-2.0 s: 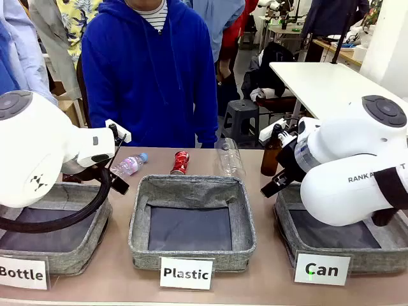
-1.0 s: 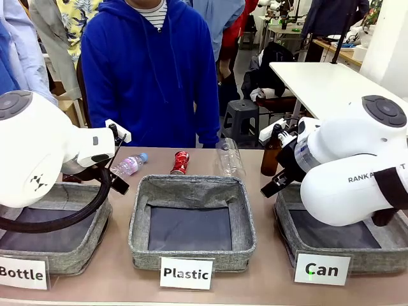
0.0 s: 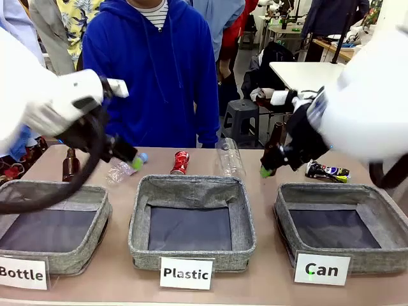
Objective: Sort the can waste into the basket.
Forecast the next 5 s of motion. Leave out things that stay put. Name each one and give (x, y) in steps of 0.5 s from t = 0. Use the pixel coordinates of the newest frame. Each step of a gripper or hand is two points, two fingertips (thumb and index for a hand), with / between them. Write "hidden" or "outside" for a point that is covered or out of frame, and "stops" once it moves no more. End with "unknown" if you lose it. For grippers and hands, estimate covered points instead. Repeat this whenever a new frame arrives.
brown glass bottle: (272, 152) (272, 152) (272, 152) (272, 152) (265, 145) (225, 116) (157, 109) (125, 117) (78, 164) (67, 221) (75, 229)
hand on the left: outside outside outside outside outside (139, 126)/(142, 135) (156, 113)/(160, 126) (133, 119)/(129, 131) (95, 162)/(69, 174) (84, 196)/(57, 207) (91, 152)/(84, 163)
hand on the right: outside outside (248, 124)/(253, 122) (264, 133)/(287, 126) (270, 132)/(275, 126) (223, 97)/(228, 93) (148, 87)/(152, 91) (157, 98)/(161, 102) (192, 125)/(196, 130) (206, 148)/(212, 152) outside
robot's left gripper: (136, 169)/(110, 160) (56, 115)/(42, 128) outside outside outside outside (14, 93)/outside outside outside outside outside
robot's right gripper: (290, 170)/(262, 175) (344, 151)/(324, 132) outside outside outside stops

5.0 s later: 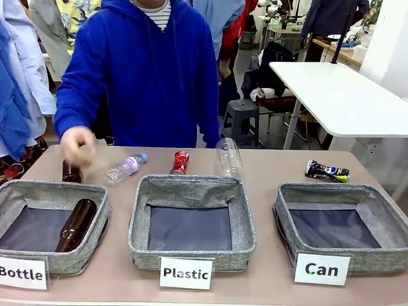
large clear plastic bottle: (230, 160) (230, 160) (230, 160) (230, 160) (230, 160) (230, 160) (230, 160) (231, 161) (235, 144) (226, 196) (222, 218)
hand on the right: outside outside outside outside outside (211, 125)/(215, 127) (215, 161)/(241, 162) (215, 161)/(240, 161) (214, 145)/(251, 142) (202, 194)/(248, 198) (203, 192)/(247, 199)
robot's left gripper: outside outside (69, 118)/(37, 122) (136, 145)/(104, 144) (145, 148)/(113, 147) (152, 152)/(122, 150) (160, 145)/(132, 146) (46, 125)/(22, 135) (15, 127)/outside (86, 134)/(65, 143) (16, 121)/outside

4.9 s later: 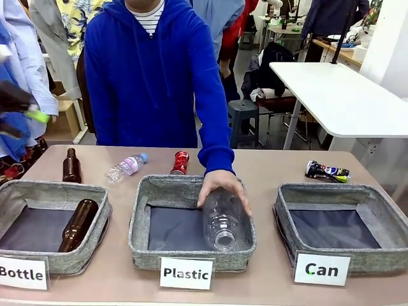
brown glass bottle: (71, 168) (71, 168) (71, 168) (71, 168) (71, 168) (71, 168) (71, 168) (72, 164) (72, 161) (73, 157) (59, 183)
hand on the left: outside outside outside outside outside outside (127, 132)/(122, 142) (113, 141)/(102, 148) (98, 150)/(82, 154) (84, 159)/(62, 159) (68, 179)/(42, 185)
hand on the right: (199, 205)/(249, 213) (221, 141)/(240, 145) (214, 132)/(220, 135) (198, 149)/(204, 153) outside outside outside outside outside outside outside
robot's left gripper: (39, 122)/(18, 136) outside (59, 129)/(33, 140) (144, 149)/(116, 148) (176, 163)/(148, 156) (188, 155)/(160, 154) (190, 156)/(161, 156) (201, 140)/(171, 142) (120, 122)/(87, 120) outside outside

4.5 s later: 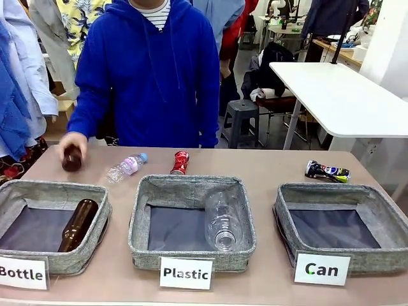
brown glass bottle: (73, 157) (59, 183) (46, 209) (42, 224) (49, 223) stops
hand on the left: (84, 159)/(62, 159) (68, 179)/(42, 185) (52, 198)/(22, 211) (57, 172)/(35, 186) (106, 121)/(104, 129) outside outside outside (129, 143)/(121, 149) (128, 147)/(120, 155) (127, 155)/(119, 164)
robot's left gripper: outside outside outside outside outside (49, 87)/(4, 96) (129, 125)/(94, 125) (179, 148)/(150, 148) (183, 149)/(155, 150) (192, 153)/(163, 157) (158, 121)/(128, 130)

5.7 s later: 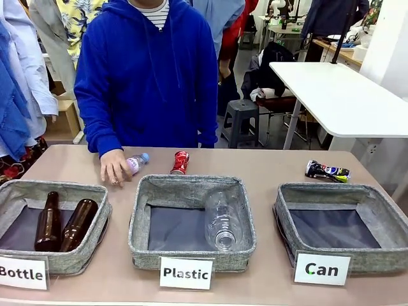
small water bottle with blue cap: (128, 168) (126, 130) (155, 161) (168, 208) (177, 228) (182, 227) (178, 228) (182, 227) stops
hand on the left: (131, 174)/(122, 182) (125, 126)/(129, 138) (156, 148)/(153, 184) (175, 198)/(159, 224) (165, 157)/(150, 174) (145, 108)/(145, 115) (143, 124)/(142, 131) outside outside outside outside
robot's left gripper: outside outside outside outside outside outside outside (62, 112)/(40, 138) (154, 132)/(125, 142) (185, 148)/(156, 148) (203, 157)/(175, 157)

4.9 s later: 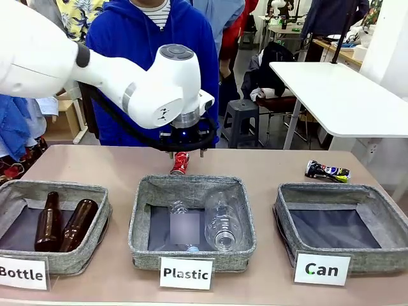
crushed red can: (180, 164) (180, 164) (180, 164) (180, 164) (180, 164) (180, 164) (180, 164) (181, 164) (178, 158) (156, 135) (134, 165)
robot's left gripper: (201, 156)/(173, 156) (200, 158)/(173, 158) (193, 161)/(167, 158) (197, 160)/(171, 156) (191, 166)/(166, 162) (190, 172)/(166, 169) (180, 176)/(179, 176) (183, 175)/(179, 174) (178, 168)/(178, 168) (159, 146)/(159, 146) (142, 180)/(142, 180)

